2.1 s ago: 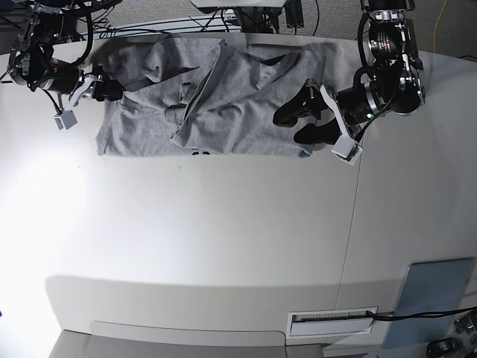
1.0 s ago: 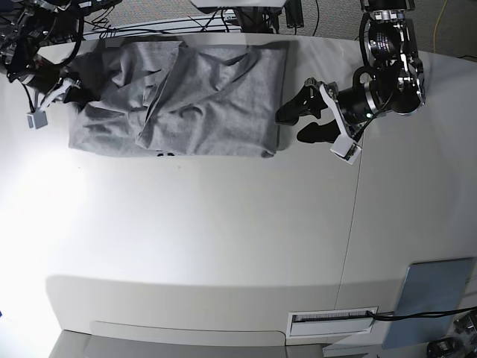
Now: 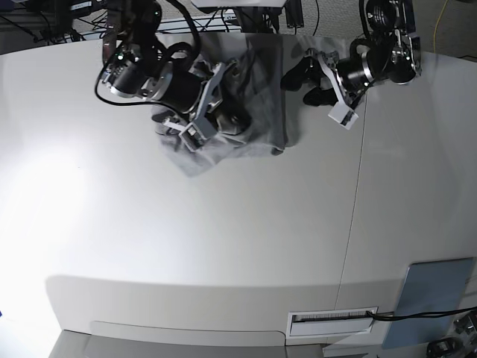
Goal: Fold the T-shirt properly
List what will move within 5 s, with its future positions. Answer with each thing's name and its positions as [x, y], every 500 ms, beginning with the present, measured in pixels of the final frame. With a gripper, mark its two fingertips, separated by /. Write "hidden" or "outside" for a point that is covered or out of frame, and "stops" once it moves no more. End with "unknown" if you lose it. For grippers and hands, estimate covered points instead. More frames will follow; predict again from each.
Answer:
grey printed T-shirt: [227, 107] [248, 105] [254, 104] [256, 104] [256, 105] [256, 105] [256, 105] [261, 105] [265, 103] [265, 103] [276, 109]
robot's left gripper: [305, 101]/[285, 87] [312, 87]/[291, 74] [312, 88]/[290, 75] [313, 90]/[291, 77] [337, 115]/[317, 105] [313, 81]/[297, 67] [300, 73]/[280, 63] [323, 75]/[322, 74] [358, 88]/[345, 76] [338, 114]/[323, 101] [309, 117]/[292, 101]
robot's right gripper: [251, 111]/[249, 113] [297, 97]/[295, 99] [312, 96]/[310, 99] [336, 94]/[326, 111] [194, 153]/[177, 163] [106, 137]/[89, 144] stops

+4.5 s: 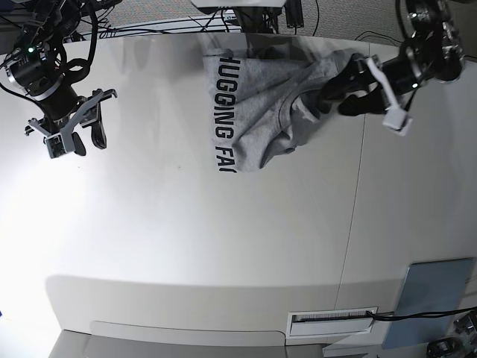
grey printed T-shirt: [265, 103] [276, 109] [287, 115] [296, 119] [296, 119] [296, 119] [297, 120] [304, 123] [305, 123] [305, 122] [306, 119]
robot's left gripper: [338, 114]/[323, 101] [309, 117]/[292, 101] [346, 145]/[343, 143] [355, 153]/[342, 146] [358, 149]/[345, 142] [349, 146]/[336, 140] [348, 152]/[346, 151] [365, 189]/[362, 188] [355, 186]/[354, 185] [343, 103]/[342, 103] [347, 88]/[347, 88]
robot's right gripper: [107, 138]/[90, 145] [107, 137]/[90, 144] [107, 137]/[90, 144] [107, 136]/[89, 143] [107, 136]/[89, 143] [107, 136]/[89, 143] [107, 135]/[89, 142] [107, 135]/[89, 142] [107, 137]/[90, 144] [153, 149]/[145, 153] [228, 182]/[222, 186]

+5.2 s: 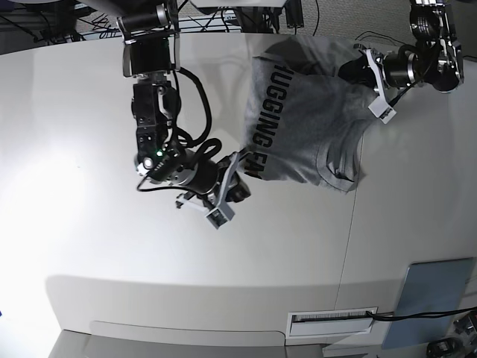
grey printed T-shirt: [306, 118] [306, 117] [309, 116] [302, 114] [301, 111] [292, 116] [275, 127] [265, 134] stops
robot's left gripper: [341, 80]/[340, 79] [329, 75]/[329, 75] [356, 120]/[355, 120] [359, 152]/[359, 152] [353, 90]/[352, 89] [327, 98]/[327, 97] [311, 160]/[310, 160] [353, 171]/[352, 171] [411, 96]/[411, 96] outside outside
robot's right gripper: [247, 185]/[243, 188] [269, 168]/[267, 170] [250, 138]/[249, 139] [221, 118]/[220, 119] [204, 130]/[202, 131] [222, 112]/[221, 113] [215, 110]/[214, 110] [176, 126]/[175, 126] [122, 73]/[121, 73] outside outside

